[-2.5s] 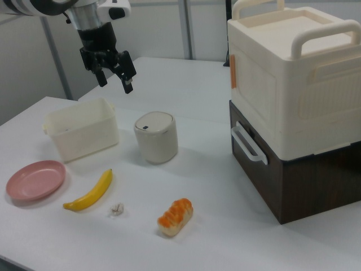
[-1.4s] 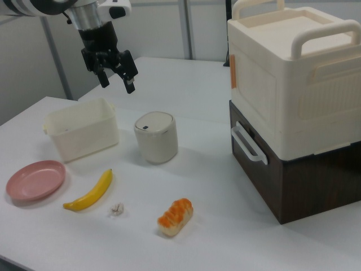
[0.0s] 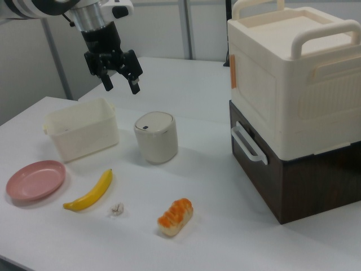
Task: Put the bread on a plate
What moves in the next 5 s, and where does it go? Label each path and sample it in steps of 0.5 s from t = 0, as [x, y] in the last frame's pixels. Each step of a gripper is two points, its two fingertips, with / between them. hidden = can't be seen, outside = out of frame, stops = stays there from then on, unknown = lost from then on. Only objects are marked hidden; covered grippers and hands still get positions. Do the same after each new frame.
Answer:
orange-topped bread roll: [175, 217] [175, 217] [175, 217] [175, 217] [175, 217] [174, 218] [175, 214] [178, 206] [181, 199] [141, 172] [89, 139]
gripper: [136, 92]/[112, 90] [136, 93]/[112, 90] [137, 106]/[112, 103] [144, 150]/[120, 149] [169, 195]/[145, 194] [190, 214]/[165, 215] [192, 226]/[166, 228] [185, 233]/[171, 234] [183, 224]/[181, 224] [150, 172]/[150, 172] [91, 151]/[91, 151]

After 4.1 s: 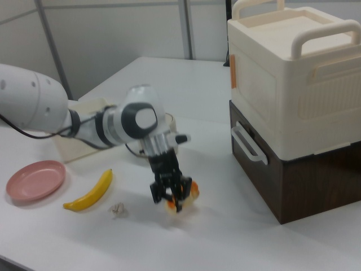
orange-topped bread roll: [182, 198] [130, 165] [82, 139] [59, 152] [43, 164] [46, 171] [49, 177] stops
gripper: [182, 214]/[182, 214] [137, 163]/[137, 163] [80, 151]/[80, 151] [53, 164]/[53, 164] [39, 176]/[36, 177] [46, 170]/[28, 176] [66, 149]/[50, 153] [109, 115]/[91, 109] [124, 88]/[107, 77] [129, 86]/[112, 72] [131, 87]/[114, 72]

